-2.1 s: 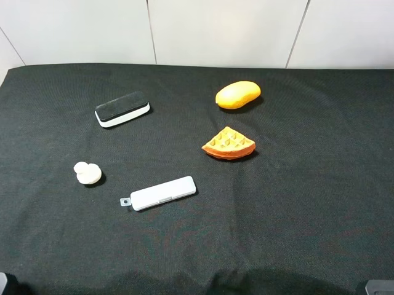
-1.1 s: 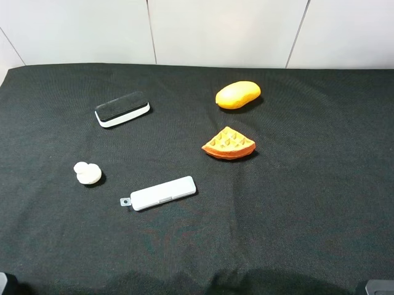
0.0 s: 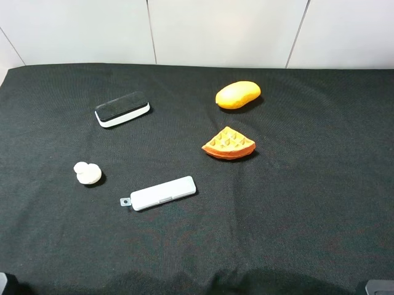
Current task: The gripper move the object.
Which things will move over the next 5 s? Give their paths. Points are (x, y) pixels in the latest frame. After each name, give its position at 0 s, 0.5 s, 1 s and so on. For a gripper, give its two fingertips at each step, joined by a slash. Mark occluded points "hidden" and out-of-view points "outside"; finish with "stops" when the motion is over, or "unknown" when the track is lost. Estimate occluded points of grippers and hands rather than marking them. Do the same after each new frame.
black robot gripper: outside outside outside outside (29, 163)/(31, 165) (54, 173)/(57, 175) (67, 182)/(70, 184) (72, 180)/(81, 188) (75, 175)/(91, 191) (76, 173)/(95, 186) (77, 171)/(98, 182)

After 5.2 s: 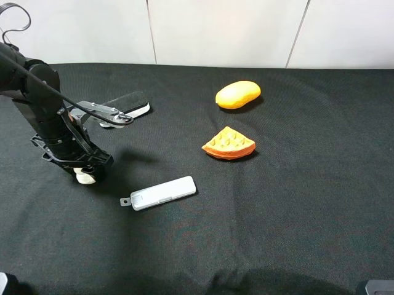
small white toy duck: (87, 173) (86, 173) (86, 164) (108, 127) (142, 108) (175, 99) (201, 95) (228, 90) (243, 91) (248, 96) (248, 102)
black robot gripper: (77, 170)/(100, 180) (78, 172)/(98, 181) (79, 163)/(99, 172) (101, 127)/(122, 136) (134, 108)/(155, 119) (165, 99)/(186, 111) (191, 94)/(212, 107) (217, 90)/(237, 103) (232, 89)/(252, 103) (237, 93)/(256, 106) (237, 99)/(255, 112)

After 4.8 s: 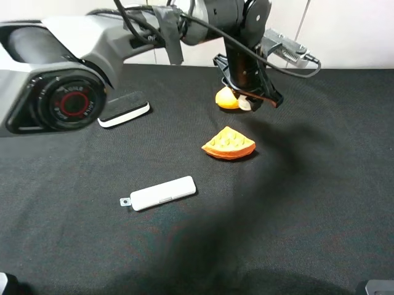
small white toy duck: (248, 101) (249, 104) (251, 107) (252, 109) (253, 110) (254, 109) (252, 110) (252, 111) (251, 113) (252, 115) (252, 117)
black robot gripper: (237, 98)/(255, 111) (238, 101)/(256, 114) (240, 104)/(257, 116) (241, 106)/(258, 119) (242, 106)/(259, 119) (243, 106)/(259, 118) (242, 107)/(259, 119) (241, 108)/(258, 120) (240, 109)/(258, 121) (237, 108)/(259, 123) (235, 104)/(261, 121)

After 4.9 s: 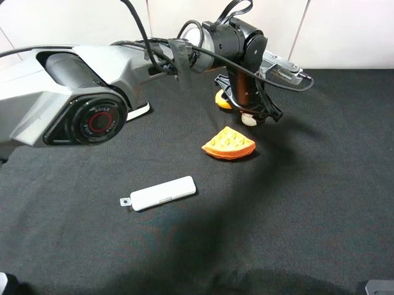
black robot gripper: (234, 107)/(260, 124) (236, 96)/(264, 113) (239, 81)/(269, 98) (244, 48)/(277, 63) (244, 28)/(282, 43) (231, 36)/(269, 54) (149, 57)/(188, 73) (58, 82)/(97, 96) (0, 121)/(33, 138) outside outside

